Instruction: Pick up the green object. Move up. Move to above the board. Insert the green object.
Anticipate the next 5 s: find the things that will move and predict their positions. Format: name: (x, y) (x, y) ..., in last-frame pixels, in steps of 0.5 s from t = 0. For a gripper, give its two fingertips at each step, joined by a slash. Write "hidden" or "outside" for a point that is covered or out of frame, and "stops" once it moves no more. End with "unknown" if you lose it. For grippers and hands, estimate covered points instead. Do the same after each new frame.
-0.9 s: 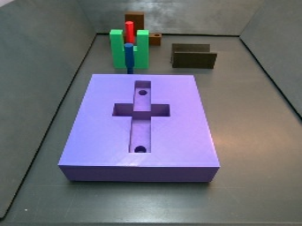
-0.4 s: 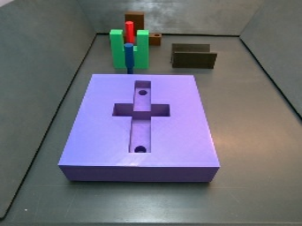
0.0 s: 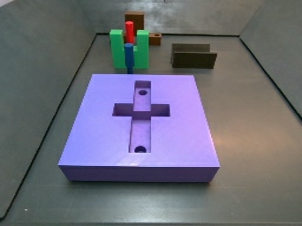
green U-shaped block: (130, 49) (130, 49) (130, 49) (132, 48) (134, 47) (132, 48) (134, 46) (134, 34) hidden hidden hidden
robot gripper: outside (132, 23)/(165, 25) (129, 33)/(162, 35) (137, 42)/(154, 44) (139, 43)/(154, 45) (138, 44)/(153, 45) (139, 41)/(154, 43) (140, 28)/(155, 29) outside outside outside

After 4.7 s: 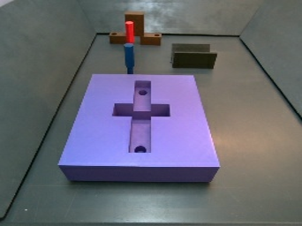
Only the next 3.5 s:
green U-shaped block: hidden hidden hidden (128, 21) (133, 47) (137, 73) (140, 91) (139, 97)
robot gripper: outside outside outside outside outside outside (151, 88)/(175, 90) (150, 94)/(173, 95)

